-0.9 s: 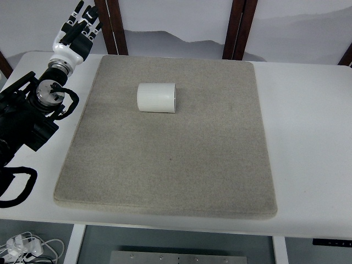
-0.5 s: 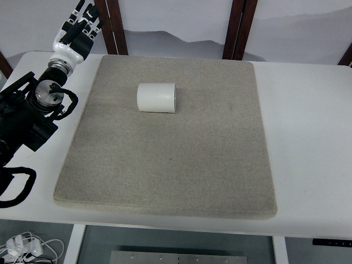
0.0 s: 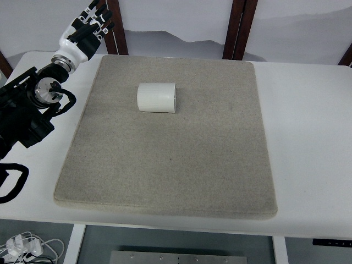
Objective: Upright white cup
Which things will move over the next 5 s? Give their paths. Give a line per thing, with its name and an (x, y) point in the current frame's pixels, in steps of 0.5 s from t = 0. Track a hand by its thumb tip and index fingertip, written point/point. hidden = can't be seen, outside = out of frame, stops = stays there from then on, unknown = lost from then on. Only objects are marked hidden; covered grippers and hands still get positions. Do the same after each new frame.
black and white robot hand: (111, 12)/(98, 0) (142, 28)/(133, 0) (142, 28)/(133, 0) (151, 81)/(173, 39) (145, 89)/(171, 51) (136, 99)/(165, 65) (142, 104)/(169, 72) (149, 108)/(175, 79) (153, 111)/(177, 83) (153, 113)/(176, 87) (156, 108)/(178, 82)

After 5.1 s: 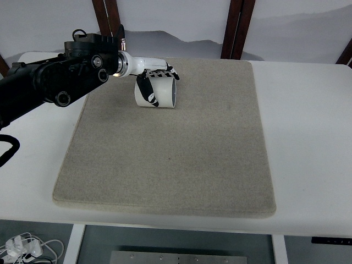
white cup: (156, 92) (170, 74) (162, 66) (141, 56) (134, 65) (142, 85) (149, 95) (148, 94) (146, 93) (139, 97) (138, 99)
black and white robot hand: (157, 106)/(179, 79) (173, 83)/(185, 51) (162, 71)/(170, 38) (141, 60)/(142, 27) (134, 71)/(134, 36) (142, 93)/(145, 58) (151, 103)/(154, 69) (150, 102)/(152, 68) (148, 100)/(150, 63) (141, 85)/(140, 44) (120, 47)/(115, 11)

